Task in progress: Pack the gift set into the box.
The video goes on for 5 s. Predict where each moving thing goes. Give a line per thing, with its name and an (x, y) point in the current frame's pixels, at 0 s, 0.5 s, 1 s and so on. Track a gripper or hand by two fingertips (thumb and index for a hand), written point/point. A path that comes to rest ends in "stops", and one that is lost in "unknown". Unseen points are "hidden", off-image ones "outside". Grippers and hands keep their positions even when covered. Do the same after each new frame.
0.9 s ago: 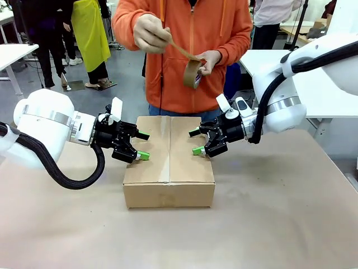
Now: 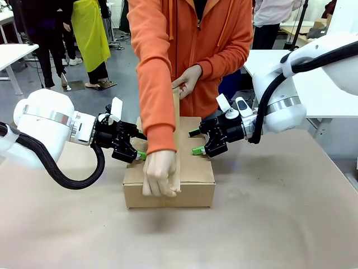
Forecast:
roll of brown packing tape: (173, 98) (170, 99) (170, 99) (170, 102) (171, 106) (173, 110) (174, 111) (176, 112) (183, 115) (190, 119) hidden
hand on the left: (177, 189)/(175, 196) (176, 191)/(174, 200) (185, 181)/(178, 198) (195, 167)/(179, 190) (191, 141)/(178, 167) (186, 118)/(177, 143) (182, 105)/(177, 127) (176, 105)/(172, 120) (173, 107)/(169, 117) (163, 106)/(163, 117) (134, 124)/(129, 129)
hand on the right: (171, 87)/(178, 94) (168, 89)/(177, 96) (168, 91)/(176, 97) (168, 94)/(176, 100) (169, 100)/(176, 106) (172, 102)/(177, 111) (174, 103)/(177, 112) (175, 107)/(179, 114) (183, 114)/(188, 118) (195, 117)/(201, 122) (205, 123)/(211, 128)
robot's left gripper: (149, 158)/(149, 138) (149, 158)/(149, 138) (149, 158)/(149, 138) (149, 158)/(149, 138) (149, 158)/(149, 138) (149, 158)/(149, 138) (149, 158)/(149, 138) (149, 158)/(149, 138) (149, 158)/(149, 138) (149, 158)/(149, 138) (136, 139)/(136, 119)
robot's right gripper: (190, 136)/(193, 152) (190, 136)/(193, 152) (190, 136)/(193, 152) (190, 136)/(193, 152) (190, 136)/(193, 152) (190, 136)/(193, 152) (190, 136)/(193, 152) (190, 136)/(193, 152) (190, 136)/(193, 152) (190, 136)/(193, 152) (203, 121)/(205, 136)

